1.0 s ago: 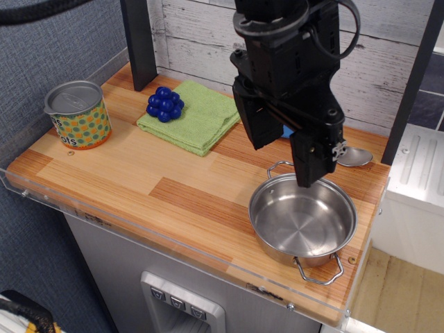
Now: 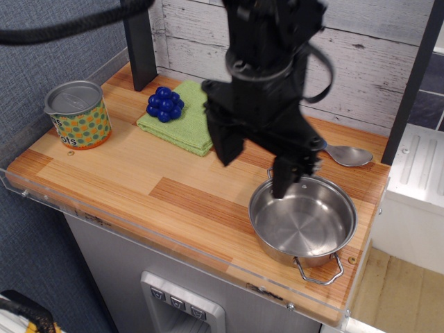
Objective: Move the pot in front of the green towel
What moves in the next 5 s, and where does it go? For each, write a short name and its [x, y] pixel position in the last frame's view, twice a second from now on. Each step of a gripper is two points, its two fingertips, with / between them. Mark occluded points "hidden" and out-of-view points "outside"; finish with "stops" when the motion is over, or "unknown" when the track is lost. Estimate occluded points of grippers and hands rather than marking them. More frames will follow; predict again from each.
stainless steel pot: [303, 221] [303, 221] [303, 221] [306, 227] [309, 237] [289, 212] [234, 187] [167, 174] [130, 169] [129, 173] [129, 178]
black robot gripper: [226, 164]/[278, 197] [223, 184]/[274, 210] [230, 207]/[277, 229] [239, 215]/[272, 231] [254, 221]/[264, 226] [234, 204]/[243, 207] [179, 187]/[188, 188] [112, 180]/[123, 180] [78, 185]/[90, 182] [81, 193]/[93, 189] [83, 201]/[95, 196]

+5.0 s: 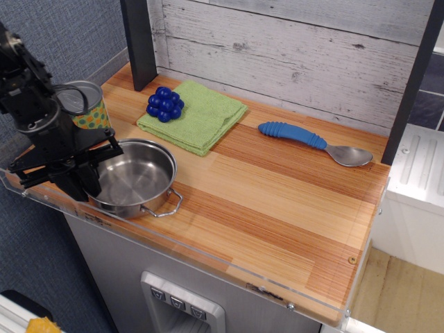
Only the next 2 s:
black robot gripper: [83, 201]/[95, 196] [61, 200]/[104, 187] [54, 169]/[113, 165] [62, 139]/[121, 142] [103, 67]/[162, 74]

